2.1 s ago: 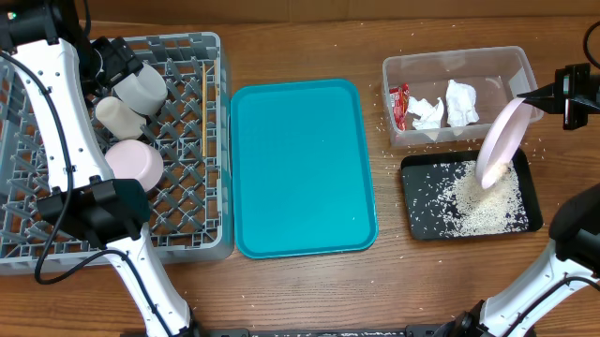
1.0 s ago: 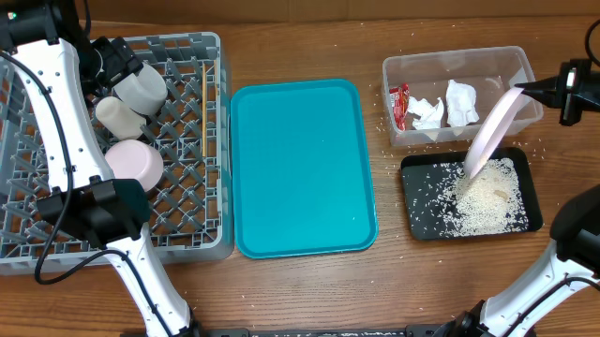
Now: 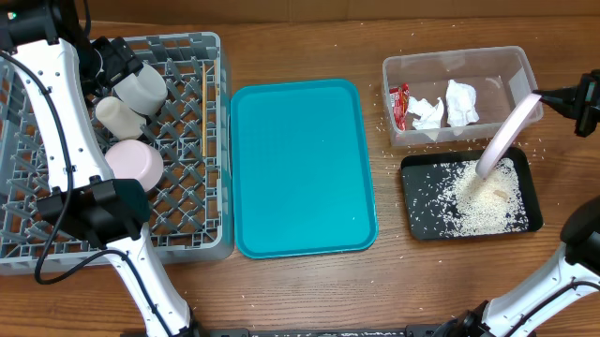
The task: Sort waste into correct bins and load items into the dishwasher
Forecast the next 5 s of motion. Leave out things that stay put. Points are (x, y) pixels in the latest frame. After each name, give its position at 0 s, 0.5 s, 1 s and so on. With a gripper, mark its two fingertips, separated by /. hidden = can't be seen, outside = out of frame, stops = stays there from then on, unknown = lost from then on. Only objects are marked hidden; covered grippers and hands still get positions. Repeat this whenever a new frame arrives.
pale pink plate: (508, 136) (465, 109) (382, 121) (357, 140) (332, 159) (307, 178) (307, 178) (307, 178) (307, 178) (307, 179) (301, 183)
robot's left gripper: (97, 105)/(137, 74) (97, 105)/(137, 74) (97, 105)/(137, 74) (97, 105)/(137, 74) (97, 105)/(137, 74) (97, 105)/(137, 74) (194, 74)/(223, 49) (316, 112)/(363, 119) (333, 178)/(368, 187) (333, 200)/(359, 207) (342, 199)/(343, 199)
robot's right gripper: (537, 93)/(537, 93) (489, 67)/(489, 67) (362, 88)/(362, 88) (286, 142)/(286, 142) (250, 169)/(274, 169) (298, 104)/(350, 116) (492, 29)/(535, 71) (531, 30)/(569, 77) stops

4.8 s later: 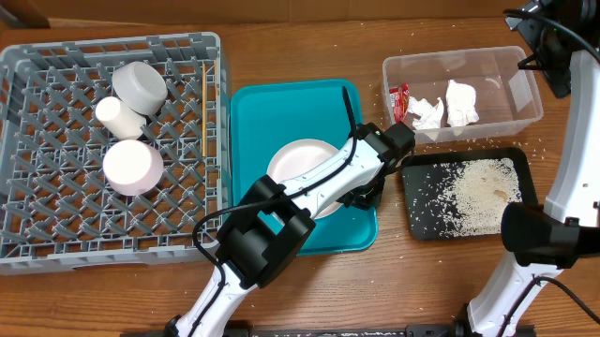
pale pink plate: (307, 179) (290, 171) (261, 98) (207, 60) (209, 72) (210, 83) (212, 92) stops
robot's left gripper: (342, 199)/(354, 203) (335, 189)/(335, 189) (303, 92)/(303, 92) (220, 36)/(220, 36) (220, 53)/(220, 53) (208, 61)/(209, 61) (162, 81)/(193, 58) (131, 73)/(175, 52) (171, 207)/(225, 195) (169, 230)/(223, 218) (191, 179)/(240, 195)

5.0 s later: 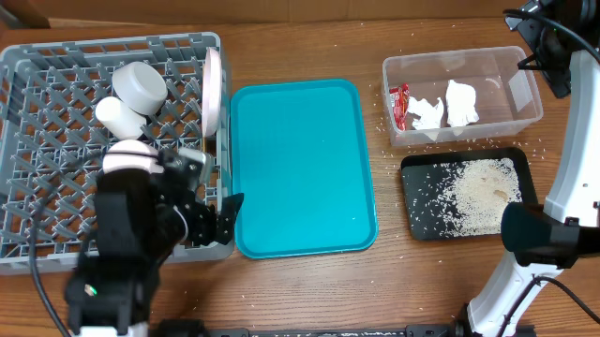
robot's left gripper: (191, 179)/(240, 195) (200, 179)/(247, 200) (186, 193)/(236, 206) (170, 195)/(222, 201) stops
robot's right gripper: (531, 31)/(569, 77) (531, 31)/(569, 77) (531, 31)/(569, 77) (531, 31)/(569, 77) (531, 31)/(569, 77) (531, 31)/(569, 77) (531, 31)/(569, 77) (540, 28)/(579, 76) outside outside (513, 115)/(557, 141)

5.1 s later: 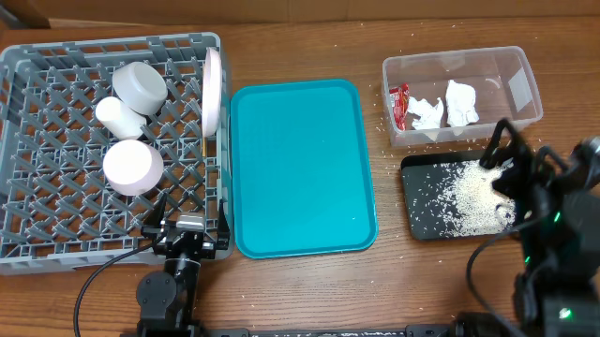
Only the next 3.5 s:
robot's right gripper: (505, 126)/(549, 149) (458, 172)/(503, 175) (446, 187)/(492, 186) (441, 193)/(494, 188) stops

